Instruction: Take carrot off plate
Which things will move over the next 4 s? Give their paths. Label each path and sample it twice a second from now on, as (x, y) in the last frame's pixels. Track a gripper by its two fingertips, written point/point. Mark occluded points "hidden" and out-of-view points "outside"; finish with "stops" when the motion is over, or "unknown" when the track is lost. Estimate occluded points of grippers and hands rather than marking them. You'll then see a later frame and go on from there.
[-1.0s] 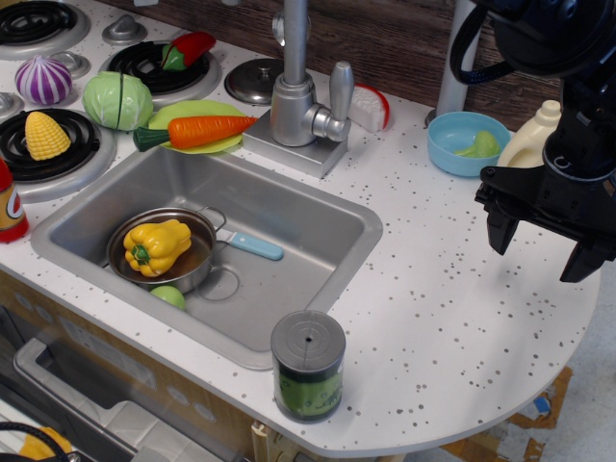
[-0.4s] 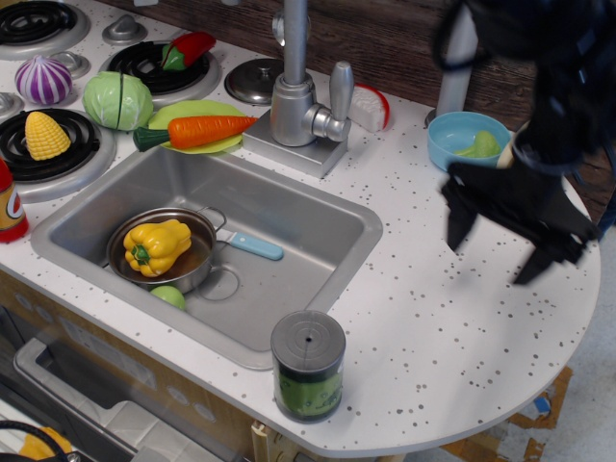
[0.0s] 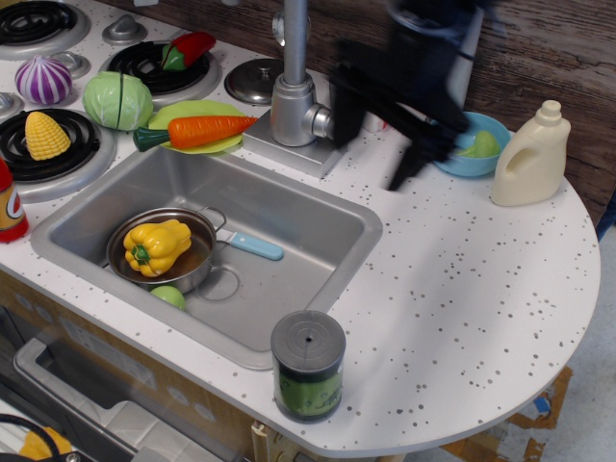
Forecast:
orange toy carrot: (195, 132) (195, 132) (195, 132) (194, 130) (192, 126) (191, 117) (193, 127) (205, 172) (218, 217)
black robot gripper: (339, 146)/(392, 190) (221, 90)/(254, 129) (191, 84)/(211, 119) (186, 100)/(200, 132) (184, 118)/(195, 145) (185, 113)/(196, 137) (184, 129)/(205, 151) (194, 173)/(219, 195) (205, 217)/(234, 240)

